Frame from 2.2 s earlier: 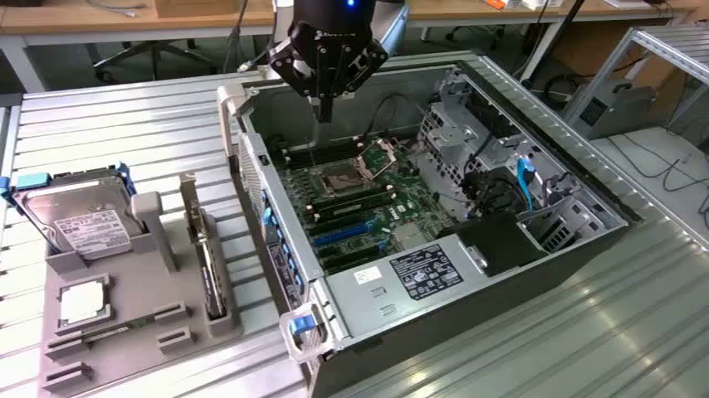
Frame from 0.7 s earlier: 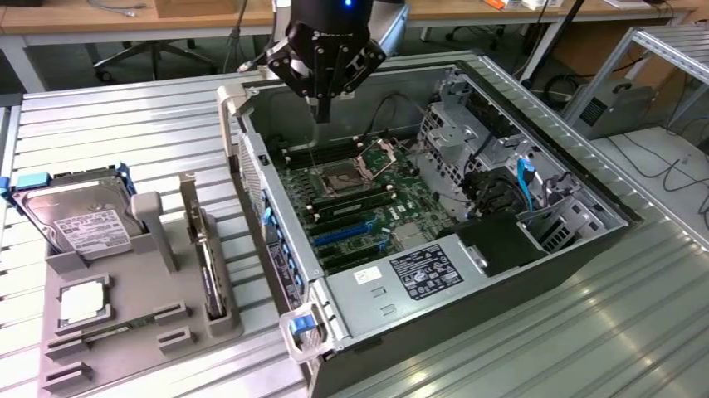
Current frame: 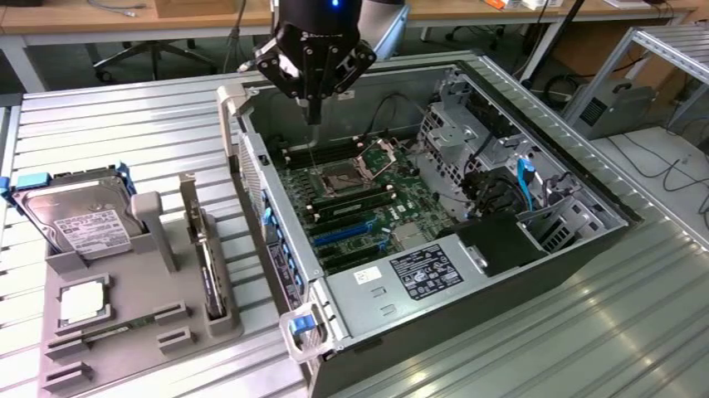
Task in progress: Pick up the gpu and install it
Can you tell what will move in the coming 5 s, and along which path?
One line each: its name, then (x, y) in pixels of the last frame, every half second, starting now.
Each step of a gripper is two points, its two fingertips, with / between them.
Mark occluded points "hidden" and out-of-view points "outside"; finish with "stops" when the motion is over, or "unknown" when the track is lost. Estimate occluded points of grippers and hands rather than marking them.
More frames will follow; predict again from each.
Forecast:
gripper: (312, 115)/(312, 115) (308, 116)/(308, 116) (302, 117)/(302, 117) (297, 118)/(297, 118) (292, 119)/(291, 119) (285, 120)/(285, 120) (270, 123)/(269, 123) (249, 126)/(249, 126) (236, 129)/(235, 129) (221, 131)/(221, 131) (208, 133)/(208, 133)

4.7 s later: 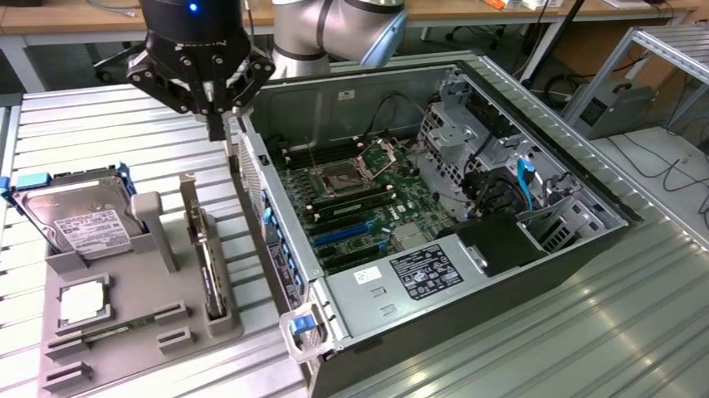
gripper: (216, 132)/(216, 132) (205, 134)/(204, 134) (195, 136)/(195, 136) (189, 137)/(188, 137) (189, 137)/(188, 137) (187, 137)/(186, 138) (185, 138)/(184, 138) (185, 138)/(184, 138) (185, 140)/(184, 140) (186, 145)/(185, 145) (187, 150)/(187, 150)

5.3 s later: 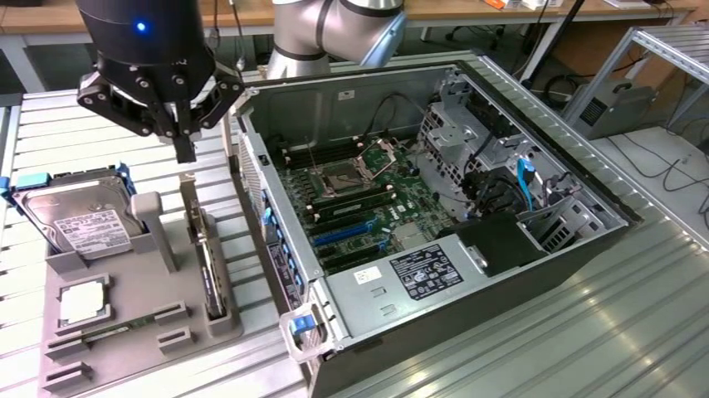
gripper: (189, 155)/(188, 155) (190, 161)/(190, 161) (192, 167)/(191, 167) (194, 176)/(193, 176) (196, 183)/(195, 184) (196, 187)/(196, 187) (191, 188)/(191, 188) (190, 189)/(189, 189) (190, 189)/(189, 189) (190, 189)/(189, 189) (198, 187)/(181, 190)

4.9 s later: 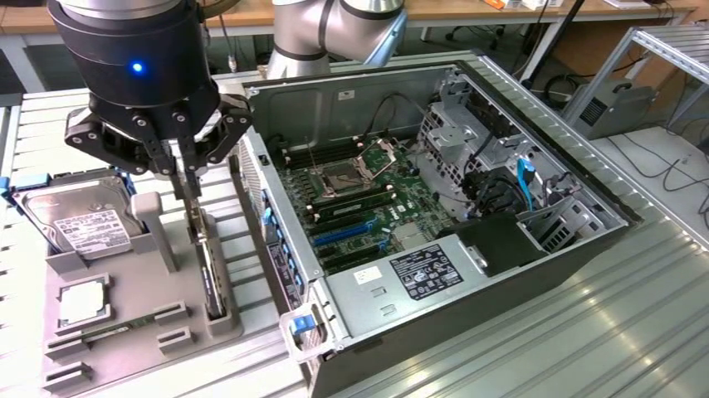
gripper: (194, 188)/(185, 190) (208, 185)/(171, 191) (210, 192)/(174, 199) (211, 199)/(176, 206) (213, 205)/(178, 211) (214, 212)/(181, 219) (215, 217)/(183, 224) (216, 222)/(185, 229) (218, 228)/(187, 235) (219, 232)/(188, 238) (220, 237)/(190, 244)

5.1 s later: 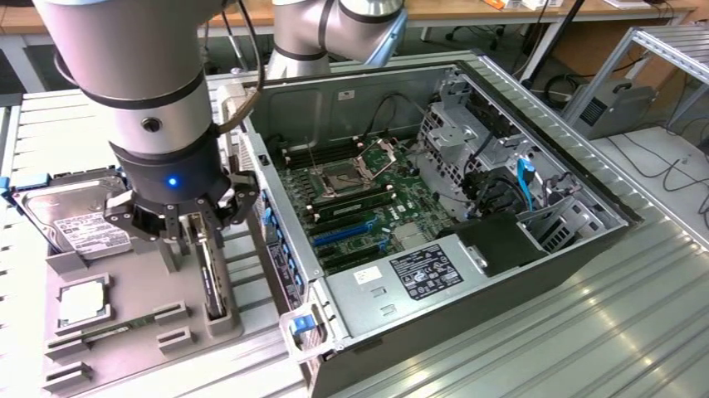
gripper: (220, 238)/(190, 245) (221, 243)/(191, 250) (221, 248)/(193, 254) (222, 253)/(194, 260) (223, 258)/(196, 264) stops

